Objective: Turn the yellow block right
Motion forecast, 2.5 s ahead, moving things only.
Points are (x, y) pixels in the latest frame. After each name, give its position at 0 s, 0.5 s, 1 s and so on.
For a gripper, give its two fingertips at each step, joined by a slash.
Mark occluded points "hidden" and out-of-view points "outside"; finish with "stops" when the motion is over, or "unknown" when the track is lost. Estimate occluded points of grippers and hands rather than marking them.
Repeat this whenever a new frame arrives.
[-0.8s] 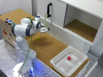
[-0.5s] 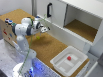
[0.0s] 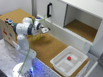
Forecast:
gripper: (41, 34)/(36, 36) (40, 35)/(37, 37) (40, 36)/(38, 36) (40, 35)/(38, 35) (40, 35)/(38, 35) (41, 36)/(39, 35)

